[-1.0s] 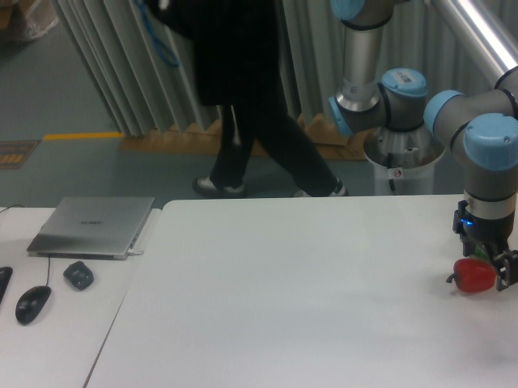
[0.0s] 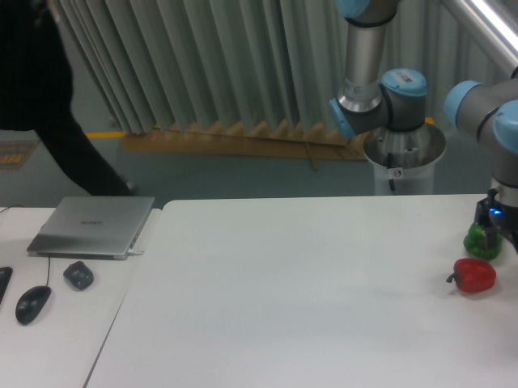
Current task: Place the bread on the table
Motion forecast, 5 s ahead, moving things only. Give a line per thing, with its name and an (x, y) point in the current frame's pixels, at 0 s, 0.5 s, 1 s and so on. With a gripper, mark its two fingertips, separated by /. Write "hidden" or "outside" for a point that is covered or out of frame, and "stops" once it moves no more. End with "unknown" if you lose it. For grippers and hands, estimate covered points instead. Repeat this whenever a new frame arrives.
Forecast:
slice of bread: hidden hidden hidden hidden hidden hidden hidden hidden hidden (489, 251) (450, 264)
gripper: outside/(497, 242) outside outside outside outside outside outside outside outside (516, 244)/(506, 232) (460, 260)/(449, 249)

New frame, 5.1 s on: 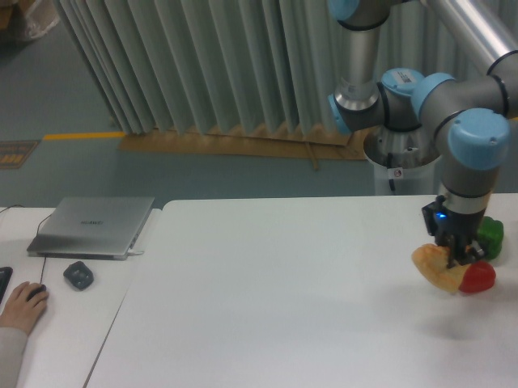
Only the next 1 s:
slice of bread: (439, 268) (429, 274) (446, 295)
red bell pepper: (474, 276) (474, 276) (496, 270)
gripper: (452, 263)/(441, 252) (456, 273)/(422, 243) (457, 274)/(423, 245)

